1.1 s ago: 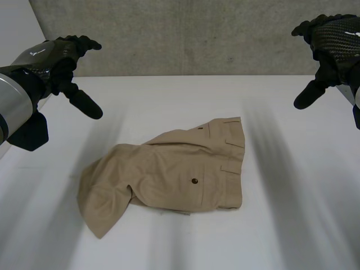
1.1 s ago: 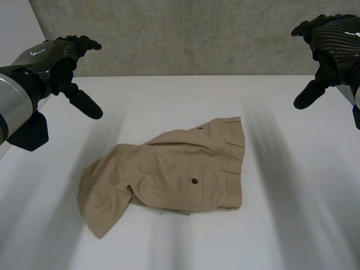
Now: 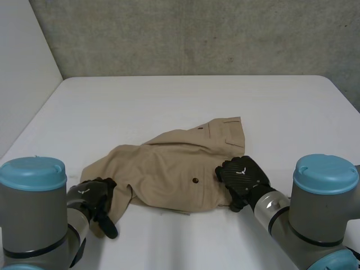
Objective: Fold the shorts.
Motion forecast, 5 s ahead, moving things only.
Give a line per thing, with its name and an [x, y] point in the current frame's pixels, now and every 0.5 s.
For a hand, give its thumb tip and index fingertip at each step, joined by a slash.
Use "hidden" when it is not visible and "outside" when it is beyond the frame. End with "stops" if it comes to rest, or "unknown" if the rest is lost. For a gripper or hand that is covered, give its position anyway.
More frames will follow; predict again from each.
khaki shorts: [166, 173] [170, 167] [172, 166] [173, 169] [173, 173] [173, 176] [173, 175] [172, 174] [172, 174] [172, 173] [175, 171]
left robot hand: [114, 235]/[115, 184] [103, 193]/[107, 163] [107, 152]/[109, 124] [122, 113]/[119, 72] [128, 109]/[124, 58] [128, 194]/[133, 145] [130, 267]/[142, 222] [126, 246]/[133, 218] [126, 252]/[135, 222] [123, 255]/[131, 228] [116, 236]/[120, 223]
right robot hand: [234, 209]/[219, 178] [240, 176]/[230, 156] [245, 147]/[238, 123] [248, 121]/[243, 83] [254, 126]/[243, 82] [267, 181]/[239, 146] [271, 199]/[247, 181] [265, 183]/[253, 174] [264, 179]/[254, 170] [264, 179]/[255, 171] [268, 186]/[258, 178]

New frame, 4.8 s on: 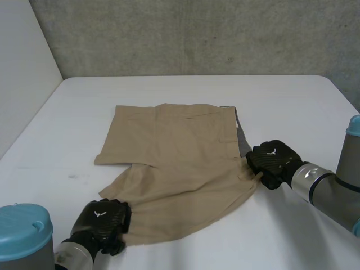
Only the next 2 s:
khaki shorts: [172, 172] [180, 169] [197, 182] [200, 165] [202, 155]
left robot hand: [121, 246]/[125, 231] [108, 222]/[112, 210] [110, 195]/[113, 182] [135, 152]/[140, 126] [149, 127]/[157, 93]
right robot hand: [264, 180]/[254, 172] [274, 195]/[264, 187] [301, 196]/[290, 184] [287, 161]/[277, 135] [279, 140]/[269, 105]

